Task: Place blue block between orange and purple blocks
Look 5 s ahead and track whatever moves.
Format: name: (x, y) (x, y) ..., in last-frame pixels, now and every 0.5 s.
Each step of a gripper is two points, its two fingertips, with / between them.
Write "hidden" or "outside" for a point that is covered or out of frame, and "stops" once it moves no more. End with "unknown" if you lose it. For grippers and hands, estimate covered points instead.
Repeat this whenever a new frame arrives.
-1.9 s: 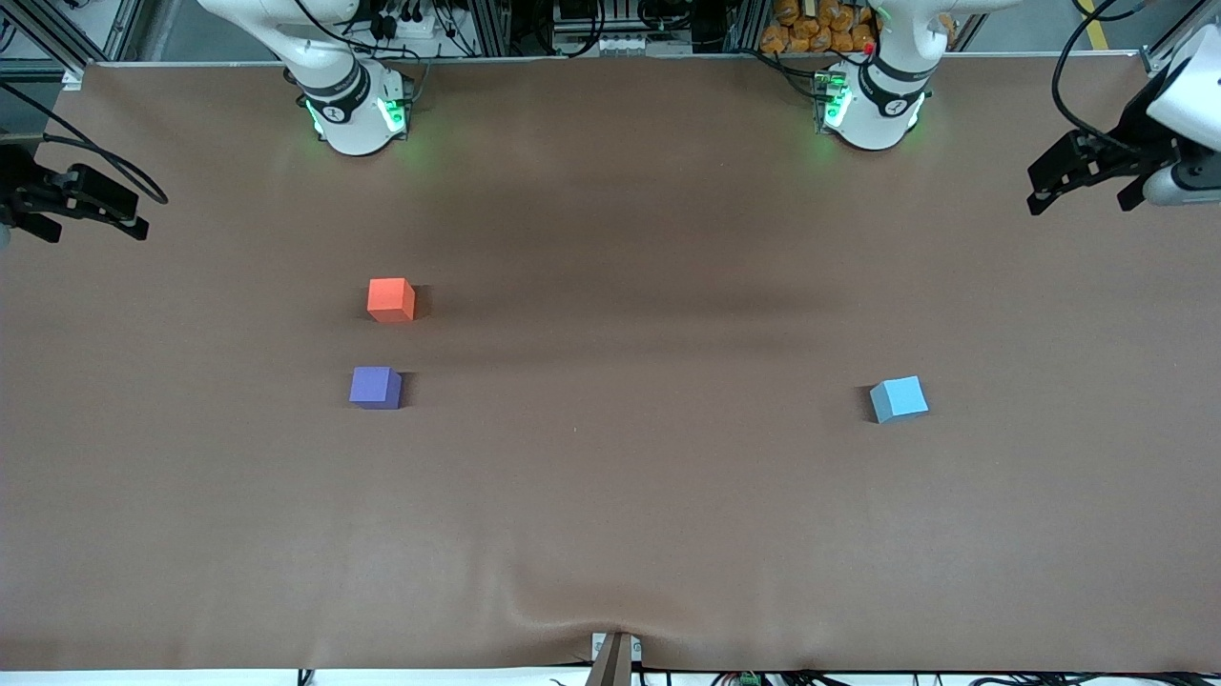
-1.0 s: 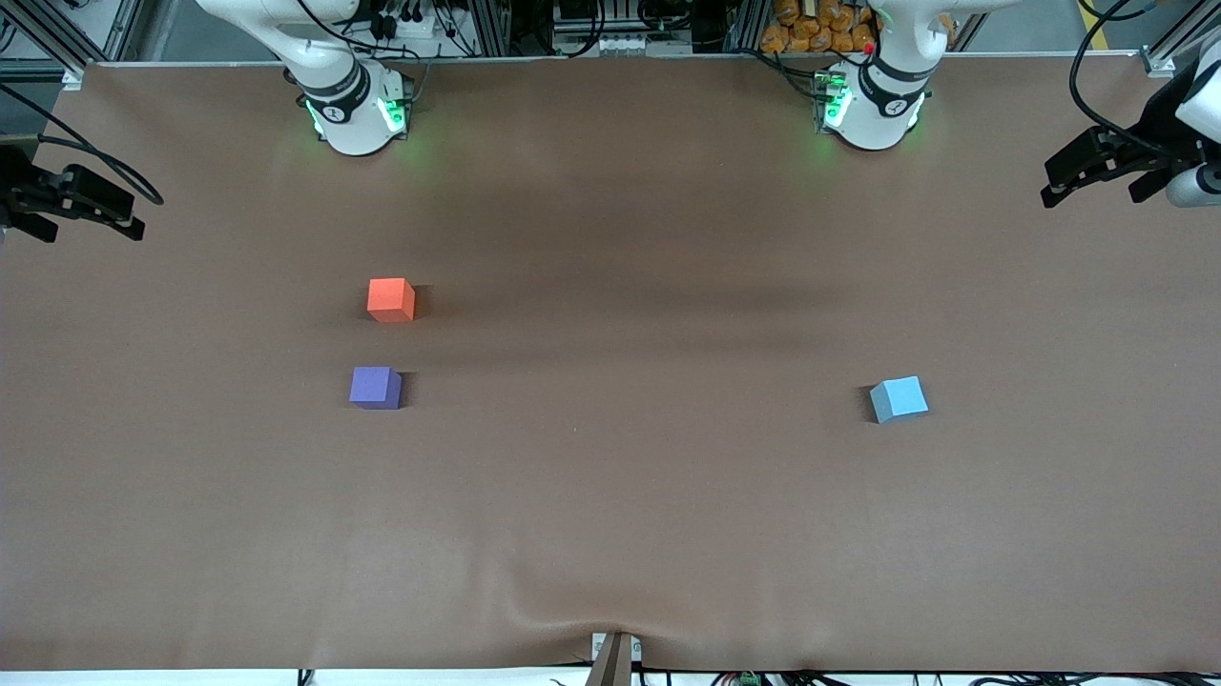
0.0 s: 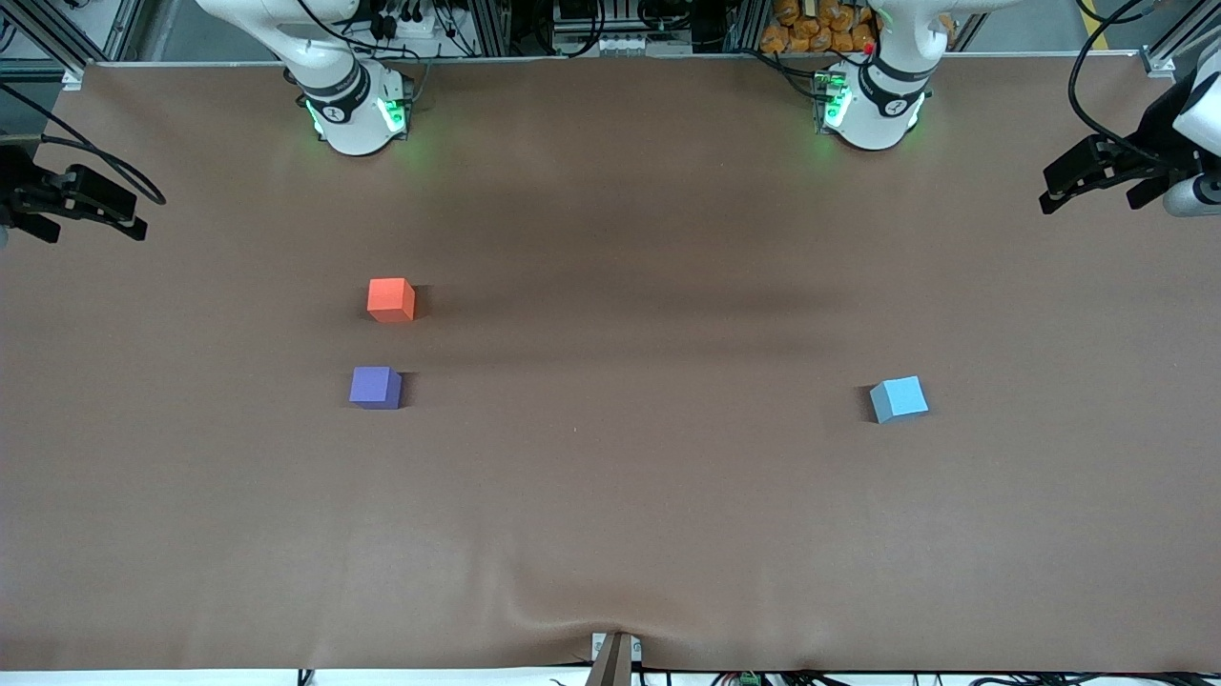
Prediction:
robot's left gripper: (1046, 208)/(1126, 202) (1046, 210)/(1127, 205) (1042, 213)/(1123, 209) (1014, 260)/(1091, 257) (986, 308)/(1057, 305) (952, 354)/(1012, 349) (919, 380)/(972, 376) (894, 390)/(944, 387) (888, 396)/(938, 393) (877, 402)/(926, 400) (870, 404)/(900, 404)

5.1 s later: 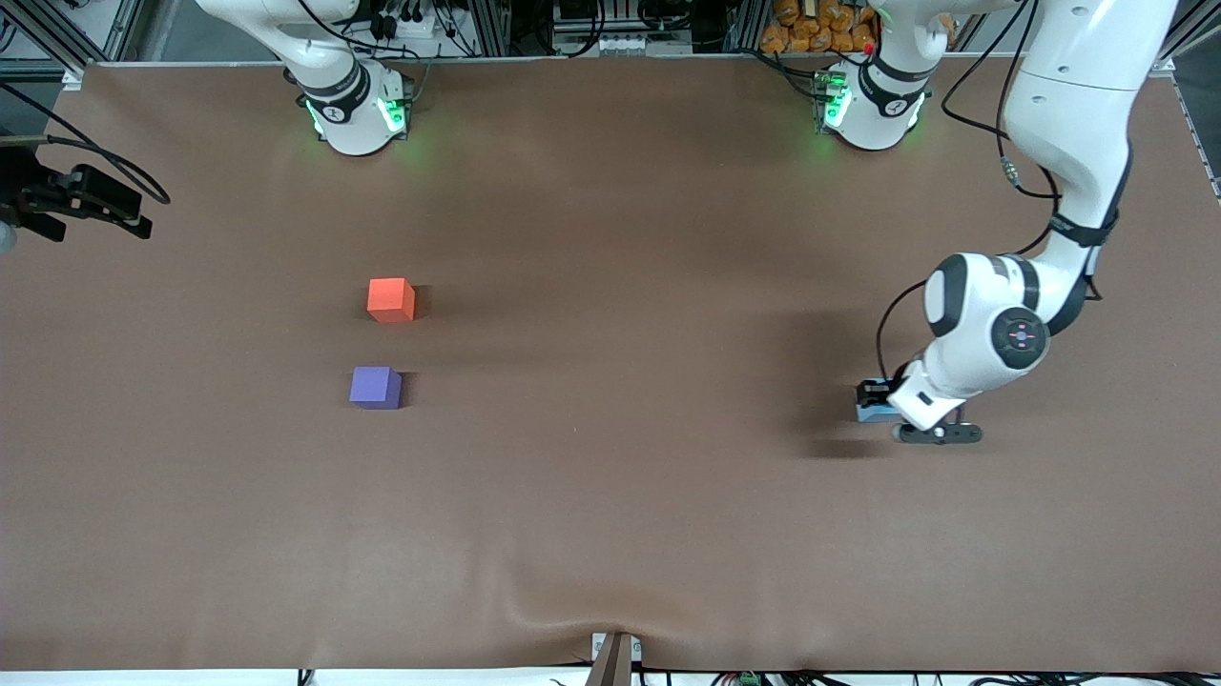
light blue block: (881, 400) hidden hidden hidden hidden hidden (584, 343) stops
robot's left gripper: (863, 404)/(893, 404) (741, 393)/(770, 403) (609, 353)/(636, 367) (565, 335)/(592, 348) (551, 335)/(601, 349) (675, 371)/(739, 372) (895, 405)/(963, 393) (988, 365)/(1062, 356) (1037, 332)/(1115, 325) (1067, 322)/(1144, 312) (1073, 315)/(1150, 304)
robot's right gripper: (67, 234)/(147, 231) (82, 235)/(158, 233) (123, 270)/(196, 264) (155, 278)/(223, 273) (193, 282)/(254, 284) (238, 294)/(298, 301) (383, 307)/(437, 326) (504, 329)/(551, 351) (529, 332)/(576, 352) (551, 329)/(597, 346) (560, 332)/(605, 349)

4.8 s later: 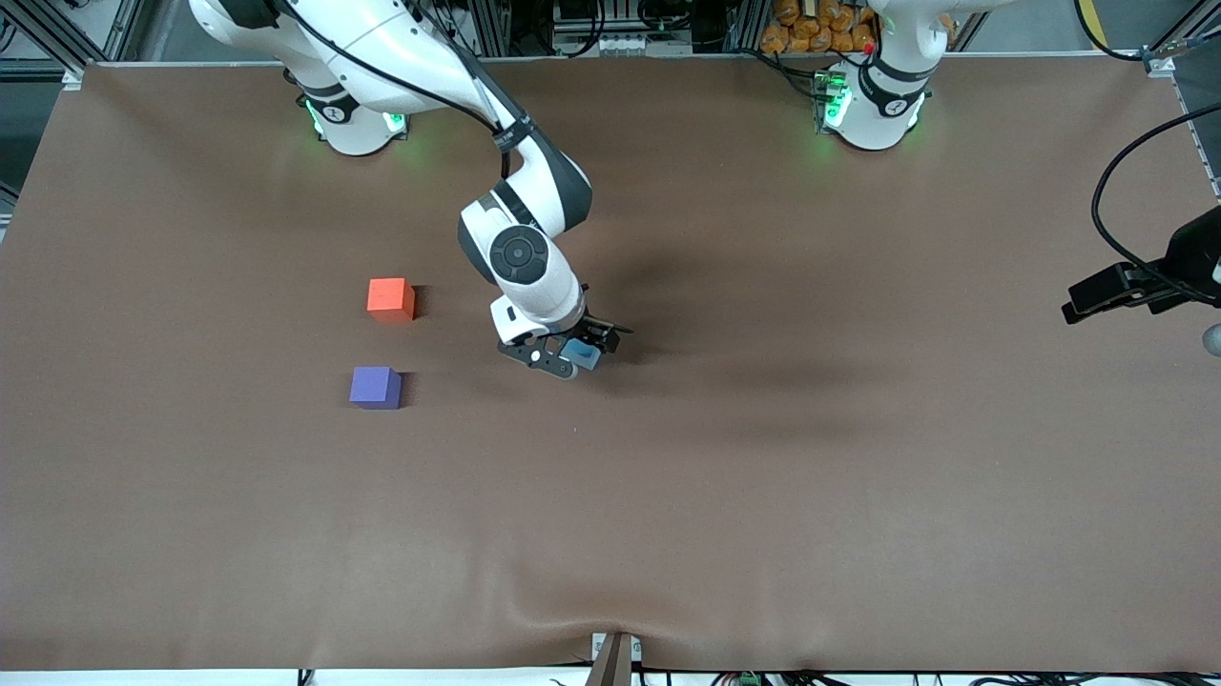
light blue block: (582, 347) (577, 346) (519, 337) (455, 329) (390, 327) (381, 332) (378, 336) stops
robot's left gripper: (1070, 317)/(1147, 306) (1073, 311)/(1151, 300) (1054, 308)/(1131, 299) (1053, 307)/(1129, 298) (1052, 307)/(1129, 298) (1052, 307)/(1128, 298) (1051, 307)/(1127, 298) (1034, 287)/(1111, 279) (1031, 277)/(1108, 269) (1032, 276)/(1109, 268) (1041, 271)/(1121, 262)
robot's right gripper: (558, 330)/(603, 347) (562, 339)/(597, 350) (540, 331)/(569, 341) (422, 323)/(454, 327) (370, 328)/(400, 327) (363, 332)/(391, 331) (360, 337)/(387, 336) (365, 344)/(392, 344) (368, 346)/(394, 345) (355, 344)/(400, 344) (319, 347)/(374, 346)

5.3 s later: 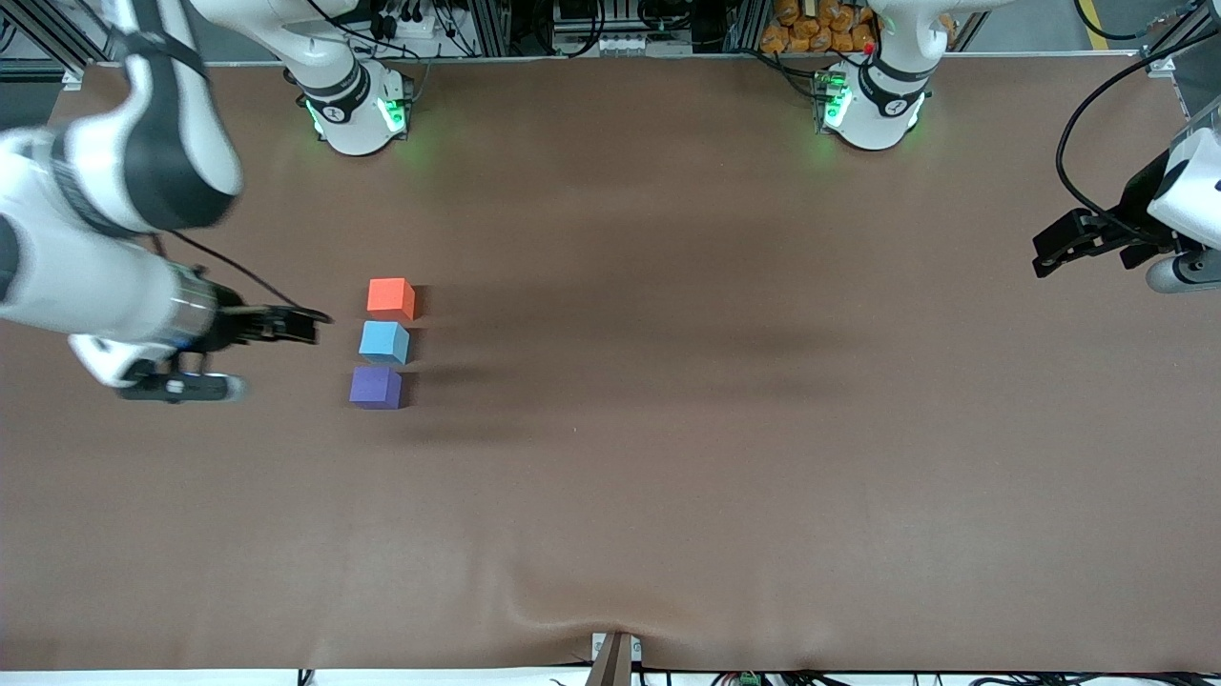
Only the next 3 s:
robot's left gripper: (1041, 271)/(1121, 262) (1041, 271)/(1121, 262) (1040, 271)/(1120, 262) (1037, 269)/(1117, 261) (1036, 265)/(1117, 262) (1046, 253)/(1128, 249) (1051, 240)/(1135, 236)
robot's right gripper: (250, 337)/(313, 337) (167, 298)/(234, 302) (118, 244)/(191, 246) (108, 216)/(183, 218) (74, 215)/(156, 217) (67, 218)/(150, 220) (44, 215)/(128, 218)

